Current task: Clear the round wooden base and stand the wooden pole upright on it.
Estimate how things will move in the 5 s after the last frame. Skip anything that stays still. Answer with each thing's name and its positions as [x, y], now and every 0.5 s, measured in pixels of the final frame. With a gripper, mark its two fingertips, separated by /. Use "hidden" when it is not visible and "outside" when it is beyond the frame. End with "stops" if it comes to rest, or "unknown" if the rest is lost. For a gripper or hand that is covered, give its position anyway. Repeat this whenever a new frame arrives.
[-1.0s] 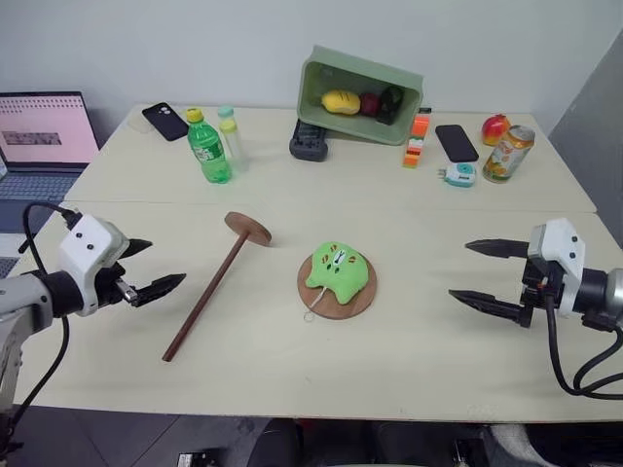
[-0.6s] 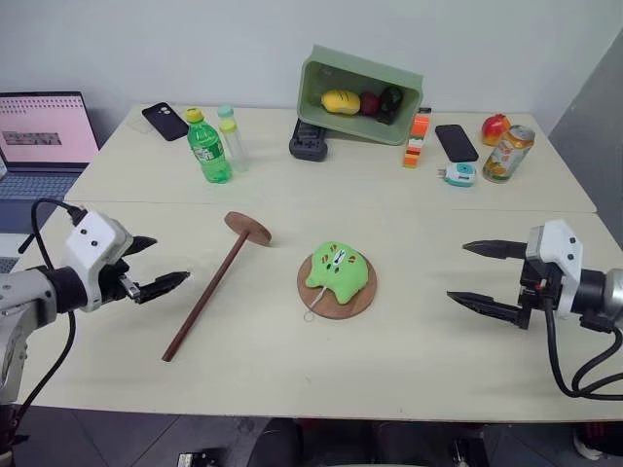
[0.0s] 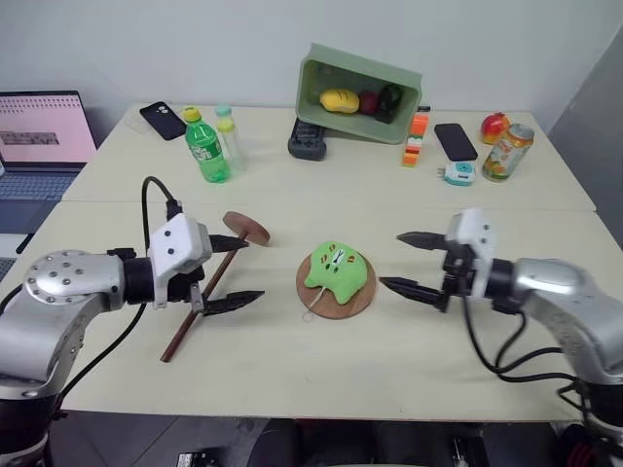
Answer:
green plush toy: [339, 270] [338, 270] [353, 259] [396, 238] [541, 249] [561, 257] [549, 253] [556, 252] stops
left gripper: [265, 291]/[249, 244] [273, 302]/[261, 256] [284, 298]/[272, 251] [309, 284]/[296, 236] [379, 275]/[367, 224] [363, 261]/[347, 216] [307, 237]/[284, 197] [267, 250]/[246, 221] [240, 261]/[221, 242] [238, 262]/[223, 246] [236, 264]/[224, 251]
right gripper: [379, 278]/[396, 237] [339, 277]/[358, 247] [350, 265]/[365, 246] [395, 240]/[409, 232] [538, 251]/[547, 243] [562, 229]/[573, 230] [482, 225]/[518, 197] [410, 271]/[430, 231] [356, 306]/[365, 257] [356, 314]/[363, 263] [356, 322]/[360, 268]

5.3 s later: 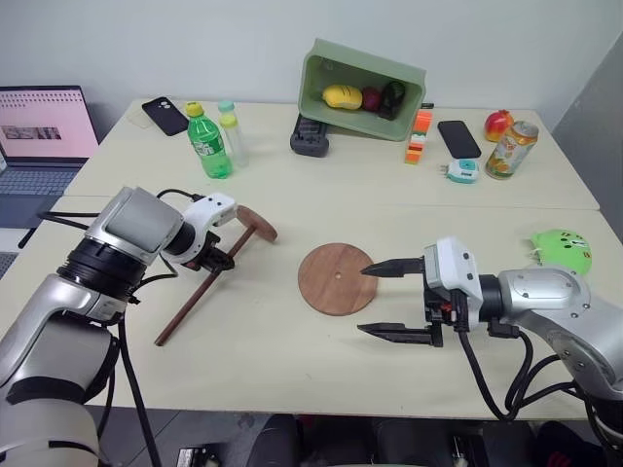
green plush toy: [561, 252] [565, 255] [569, 259] [569, 259] [569, 259] [569, 259] [569, 259] [569, 259] [571, 260] stops
wooden pole with round top: [221, 267] [283, 211] [357, 160] [355, 173] [352, 185] [355, 189] [349, 190] [351, 196] stops
left gripper: [235, 265]/[225, 254] [296, 222]/[288, 213] [371, 182]/[364, 174] [369, 195]/[362, 188] [365, 204]/[358, 197] [368, 209]/[361, 202] [362, 210]/[356, 203] [364, 216]/[357, 209] [360, 230]/[351, 218] [356, 243]/[344, 226] [354, 254]/[340, 233]
right gripper: [356, 326]/[359, 271] [368, 325]/[377, 274] [383, 323]/[398, 278] [386, 318]/[403, 275] [389, 311]/[407, 271] [392, 318]/[410, 278] [392, 318]/[410, 278] [385, 306]/[404, 267] stops

